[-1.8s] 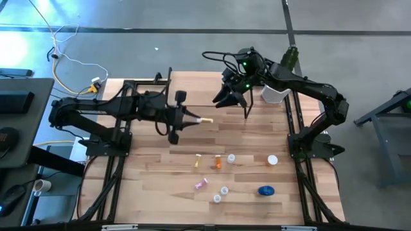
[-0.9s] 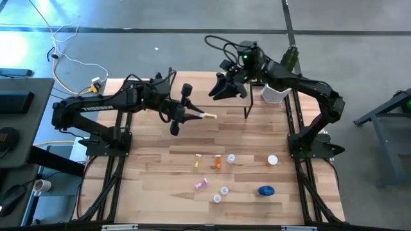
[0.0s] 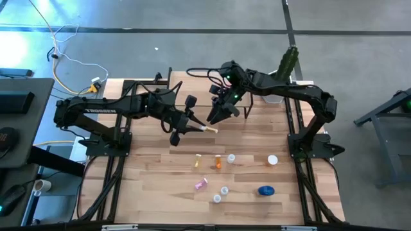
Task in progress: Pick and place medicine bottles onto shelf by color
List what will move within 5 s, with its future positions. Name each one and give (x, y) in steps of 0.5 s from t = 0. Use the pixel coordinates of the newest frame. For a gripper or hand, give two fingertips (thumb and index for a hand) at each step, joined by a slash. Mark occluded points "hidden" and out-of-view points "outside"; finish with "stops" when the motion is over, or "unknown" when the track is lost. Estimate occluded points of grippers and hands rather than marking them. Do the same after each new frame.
small beige bottle with white cap: (209, 130) (212, 128) (214, 127) (215, 126) (215, 126) (216, 126) (216, 125) (216, 125) (215, 123) (213, 117) (211, 98)
robot's left gripper: (205, 127)/(203, 131) (208, 122)/(207, 126) (209, 123)/(208, 127) (211, 123)/(209, 126) (211, 121)/(210, 125) (211, 119)/(210, 123) (211, 117)/(210, 121) (211, 121)/(210, 124) (211, 117)/(210, 122) (210, 112)/(209, 121) (199, 94)/(199, 104)
robot's right gripper: (211, 123)/(208, 121) (212, 126)/(209, 125) (212, 126)/(210, 126) (212, 127)/(211, 126) (212, 127)/(212, 126) (212, 127)/(211, 126) (212, 127)/(211, 126) (213, 127)/(211, 126) (212, 126)/(212, 126) (210, 119)/(210, 118) (208, 100)/(208, 99)

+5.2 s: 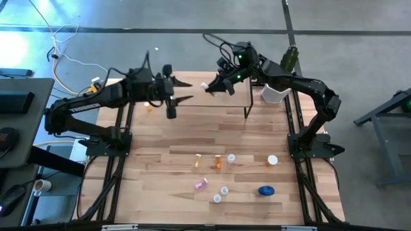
small beige bottle with white cap: (209, 90) (204, 69) (196, 56) (186, 66) (179, 76) (175, 86) stops
robot's left gripper: (192, 86)/(193, 96) (179, 90)/(178, 97) (180, 96)/(177, 103) (175, 93)/(173, 100) (169, 85)/(169, 92) (169, 81)/(169, 88) (170, 81)/(170, 87) (172, 82)/(171, 88) (177, 84)/(176, 89) stops
robot's right gripper: (206, 90)/(205, 89) (200, 69)/(200, 67) (194, 58)/(194, 55) (184, 62)/(184, 59) (176, 79)/(176, 77) (173, 88)/(173, 86) stops

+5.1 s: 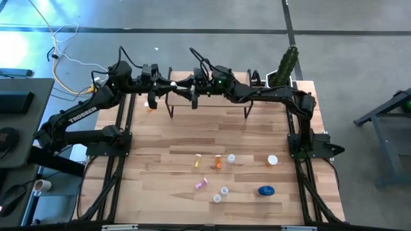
small beige bottle with white cap: (175, 87) (175, 83) (177, 79) (180, 74) (180, 75) stops
robot's left gripper: (177, 84)/(177, 87) (176, 79)/(176, 82) (177, 75)/(178, 78) (180, 70)/(181, 72) (180, 71)/(182, 73) (179, 73)/(181, 75) (179, 73)/(181, 75) (177, 72)/(180, 75) (177, 70)/(181, 75) (176, 62)/(181, 67) (171, 60)/(176, 66)
robot's right gripper: (174, 89)/(175, 83) (177, 85)/(178, 79) (183, 71)/(184, 64) (192, 59)/(194, 52) (195, 54)/(198, 47) (196, 54)/(199, 47) (196, 54)/(199, 47) (196, 55)/(199, 49) (196, 55)/(199, 49) (196, 55)/(199, 49) (199, 57)/(202, 50)

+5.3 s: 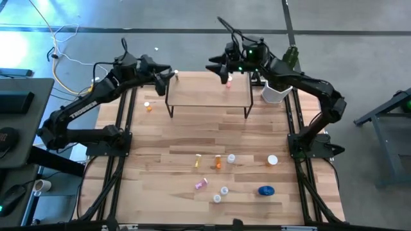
white medicine bottle: (231, 158) (231, 158) (231, 158) (231, 158) (231, 158) (231, 158) (231, 158) (231, 158) (230, 157) (230, 150) (231, 119)
robot's left gripper: (171, 68)/(175, 74) (180, 92)/(181, 99) (183, 101)/(183, 108) (184, 104)/(183, 111) (185, 115)/(184, 121) (185, 124)/(183, 131) (185, 123)/(184, 130) (185, 123)/(184, 130) (186, 120)/(185, 128) (186, 113)/(186, 120) (185, 112)/(186, 119)
robot's right gripper: (206, 68)/(208, 61) (215, 95)/(217, 89) (224, 116)/(226, 109) (230, 141)/(231, 133) (233, 152)/(231, 143) (234, 160)/(232, 151) (231, 162)/(229, 153) (230, 163)/(229, 154) (230, 161)/(230, 156) (226, 156)/(226, 151) (220, 131)/(221, 126)

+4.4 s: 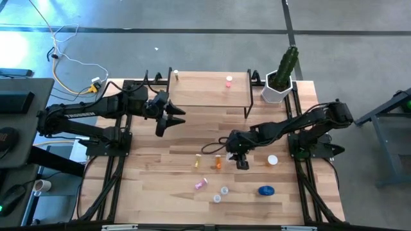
white medicine bottle: (230, 157) (231, 125) (231, 94) (232, 75) hidden hidden hidden hidden hidden (242, 83) (242, 83)
robot's left gripper: (186, 114)/(185, 121) (185, 112)/(186, 119) (185, 108)/(186, 116) (181, 93)/(185, 101) (176, 80)/(181, 88) (175, 78)/(180, 85) (174, 77)/(179, 85) (173, 80)/(179, 87) (172, 84)/(177, 93) (157, 88)/(163, 96) (142, 95)/(149, 103)
robot's right gripper: (229, 158)/(228, 154) (221, 137)/(221, 132) (221, 102)/(223, 97) (239, 65)/(242, 61) (242, 74)/(246, 71) (240, 81)/(243, 78) (239, 84)/(243, 79) (238, 83)/(244, 78) (238, 73)/(244, 68) (238, 69)/(244, 64) (240, 61)/(246, 56)

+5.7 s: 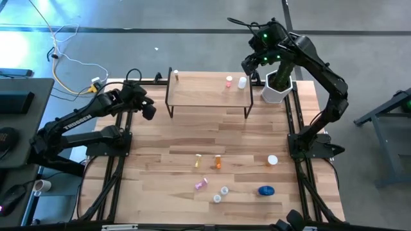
hand on the left: outside outside outside outside outside outside (377, 38)/(380, 45) (385, 76)/(388, 82) outside outside outside
hand on the right: outside outside outside outside outside outside (380, 38)/(378, 45) (390, 76)/(389, 82) outside outside outside
robot's left gripper: (144, 101)/(151, 106) (139, 100)/(148, 102) (140, 104)/(149, 103) (140, 105)/(148, 101) (141, 107)/(148, 101) (141, 108)/(147, 102) (144, 108)/(150, 102) (145, 106)/(149, 104) (146, 107)/(150, 105) (145, 104)/(149, 103) (146, 92)/(151, 92)

